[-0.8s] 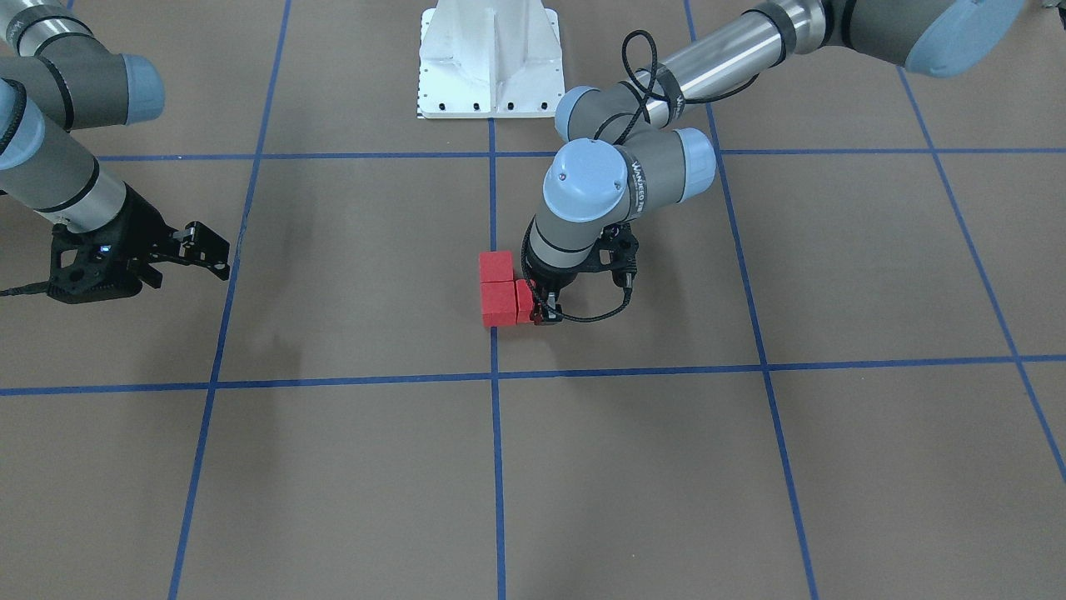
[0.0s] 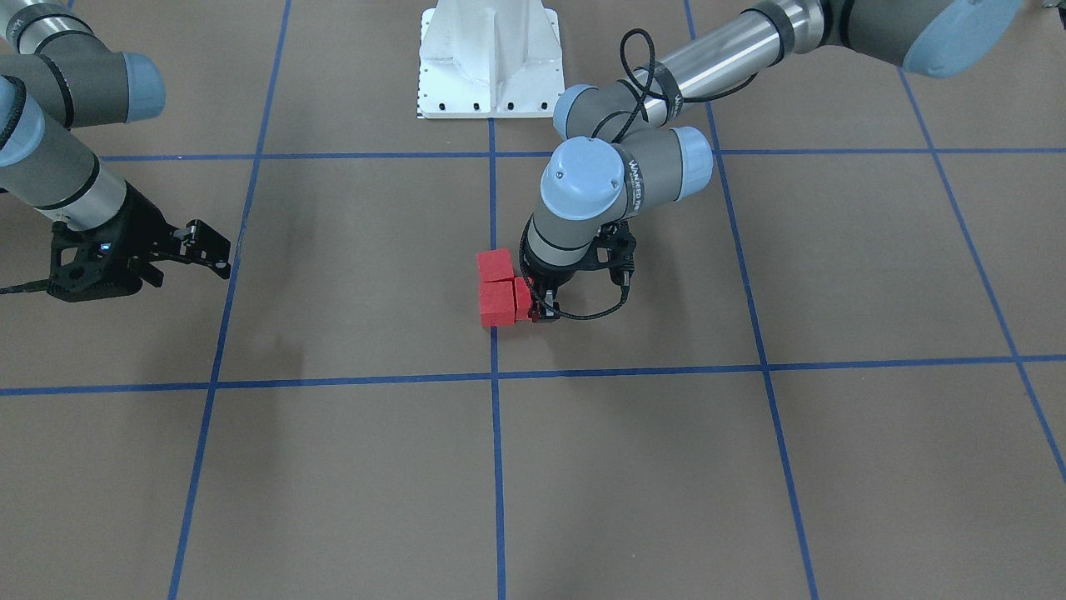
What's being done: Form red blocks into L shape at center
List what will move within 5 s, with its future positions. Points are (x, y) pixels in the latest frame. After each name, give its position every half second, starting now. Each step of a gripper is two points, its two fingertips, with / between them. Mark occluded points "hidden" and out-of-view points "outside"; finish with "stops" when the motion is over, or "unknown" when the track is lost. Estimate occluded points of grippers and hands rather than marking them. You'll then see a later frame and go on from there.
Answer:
robot's left gripper: (531, 287)/(533, 317) (531, 283)/(533, 320) (530, 273)/(534, 325) (524, 263)/(527, 316) (513, 247)/(514, 302) (504, 239)/(503, 293) (521, 233)/(511, 289) (679, 213)/(654, 255) (877, 213)/(839, 236) (1038, 240)/(988, 247) outside/(1043, 248)
robot's right gripper: (227, 274)/(165, 282) (227, 274)/(165, 282) (227, 274)/(165, 282) (227, 275)/(165, 282) (227, 274)/(165, 282) (228, 274)/(166, 282) (228, 274)/(166, 282) (206, 280)/(143, 287) (148, 289)/(83, 294) (61, 289)/outside outside

